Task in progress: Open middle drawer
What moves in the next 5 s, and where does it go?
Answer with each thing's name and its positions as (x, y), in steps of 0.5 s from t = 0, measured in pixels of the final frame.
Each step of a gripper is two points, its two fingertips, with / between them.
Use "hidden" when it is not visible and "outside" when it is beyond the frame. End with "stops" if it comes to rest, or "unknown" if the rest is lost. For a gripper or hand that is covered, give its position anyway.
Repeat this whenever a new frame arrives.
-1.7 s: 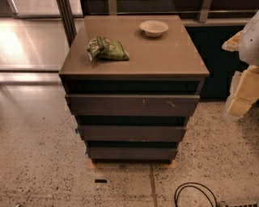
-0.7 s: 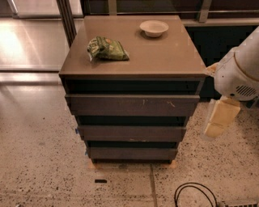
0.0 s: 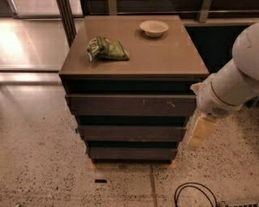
robot gripper: (191, 87)/(191, 148) (190, 105)/(184, 162) (185, 121)/(175, 173) (184, 127)/(173, 174) (181, 128)/(171, 174) (171, 132)/(169, 181) (167, 133)/(169, 183) (166, 134)/(168, 184) (162, 136)/(164, 184) (158, 135)/(160, 181) (154, 129)/(155, 172)

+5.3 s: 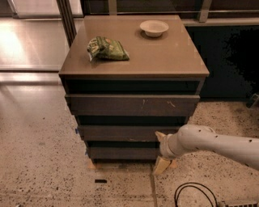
robot gripper: (156, 132)/(155, 174) (155, 131)/(153, 171) (153, 125)/(151, 164) (152, 126)/(151, 164) (150, 126)/(150, 164) (151, 128)/(151, 166) (152, 126)/(150, 164) (152, 124)/(150, 160) (153, 124)/(151, 159) (152, 125)/(151, 162) (152, 127)/(151, 165)

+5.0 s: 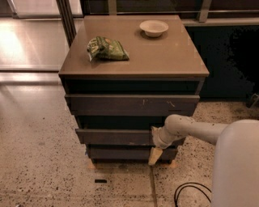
dark gray drawer: (132, 137) (132, 137) (132, 137) (132, 137) (132, 137) (132, 139) (132, 143) (132, 143) (132, 144) (132, 145) (132, 148)
robot gripper: (152, 127)/(151, 165) (149, 127)/(150, 163) (147, 125)/(149, 163) (147, 125)/(149, 163) (149, 127)/(149, 163) (149, 130)/(150, 167) (149, 140)/(153, 177) (148, 140)/(153, 179) (148, 142)/(153, 183) (148, 144)/(154, 185) (147, 150)/(156, 191)

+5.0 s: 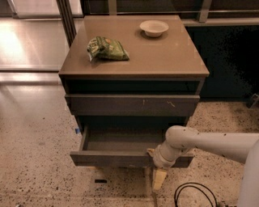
dark gray drawer: (132, 148) (132, 148) (132, 148) (132, 148) (132, 149) (132, 149) (132, 149) (132, 153) (132, 154) (132, 155) (132, 157)
robot gripper: (147, 150)/(156, 191) (146, 152)/(157, 194) (145, 155)/(158, 196) (144, 155)/(158, 197) (143, 153)/(157, 192) (142, 152)/(157, 190) (142, 152)/(157, 191) (143, 160)/(159, 201) (142, 164)/(160, 205) (140, 165)/(160, 205) (138, 169)/(161, 205)

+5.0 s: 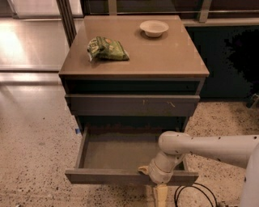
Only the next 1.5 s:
robot gripper: (138, 169)/(161, 205) (138, 170)/(162, 205) (139, 173)/(165, 205) (143, 178)/(170, 205)

